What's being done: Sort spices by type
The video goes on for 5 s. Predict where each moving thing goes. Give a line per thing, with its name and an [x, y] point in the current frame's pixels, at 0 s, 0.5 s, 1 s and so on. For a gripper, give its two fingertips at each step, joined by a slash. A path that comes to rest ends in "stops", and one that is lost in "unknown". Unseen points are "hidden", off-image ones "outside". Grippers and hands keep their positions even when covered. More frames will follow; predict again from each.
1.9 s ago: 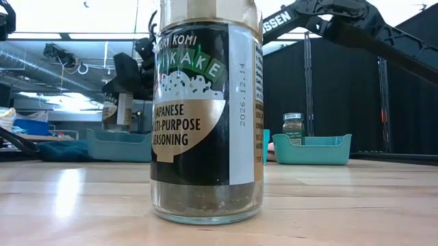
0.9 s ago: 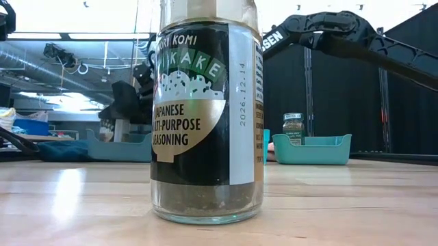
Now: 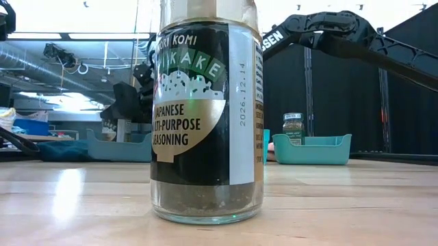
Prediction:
robot's right gripper: [100, 108]/[117, 114] [97, 106]/[115, 112] [97, 101]/[116, 109] [98, 77]/[117, 86] [114, 51]/[131, 61] [143, 20]/[157, 32] outside outside outside outside outside/[317, 25]

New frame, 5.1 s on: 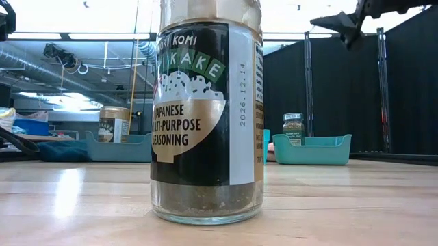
robot's right gripper: outside/[310, 20] outside outside outside outside outside/[205, 6] outside outside outside outside/[165, 5] outside/[171, 16]

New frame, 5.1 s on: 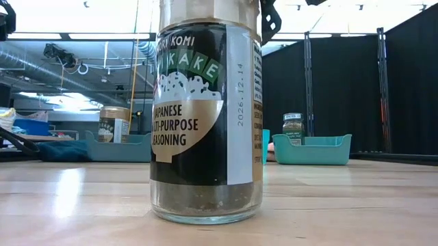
furikake seasoning jar with black label: [207, 108] [209, 108] [209, 108] [209, 108] [209, 108] [211, 108] [214, 107] [208, 104] [178, 88] [168, 77] [164, 68]
robot's right gripper: outside/[170, 16] outside/[170, 26] outside/[174, 35] outside/[171, 45] outside/[148, 49] outside/[152, 53] [150, 2]/[155, 58] [144, 11]/[160, 66] [129, 28]/[150, 63] outside/[131, 24] [126, 11]/[144, 26]

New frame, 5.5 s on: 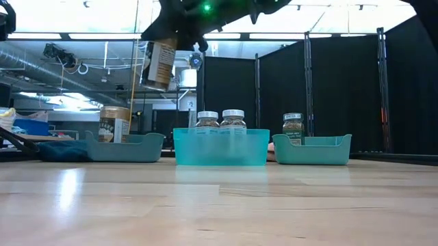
furikake seasoning jar with black label: [160, 58] [166, 64] [151, 81] [150, 96] [148, 112] [147, 123] [148, 126] [147, 124] [146, 127] [145, 132] [145, 134]
robot's right gripper: [143, 33]/[157, 44] [151, 42]/[164, 51] [136, 56]/[151, 64] [134, 74]/[149, 81] [132, 91]/[147, 98] [133, 98]/[148, 106] [134, 103]/[148, 111] [133, 103]/[148, 110] [124, 112]/[140, 118] [127, 116]/[143, 121] [128, 121]/[145, 126]

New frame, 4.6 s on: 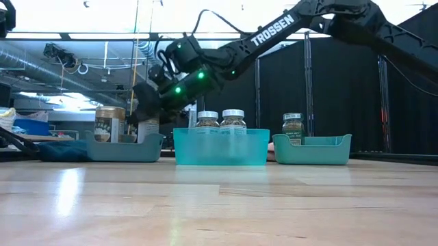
robot's right gripper: [127, 119]/[144, 124] [127, 121]/[145, 126] [124, 97]/[142, 103] [127, 64]/[141, 69] [150, 27]/[158, 42] outside/[152, 16] outside outside outside outside outside

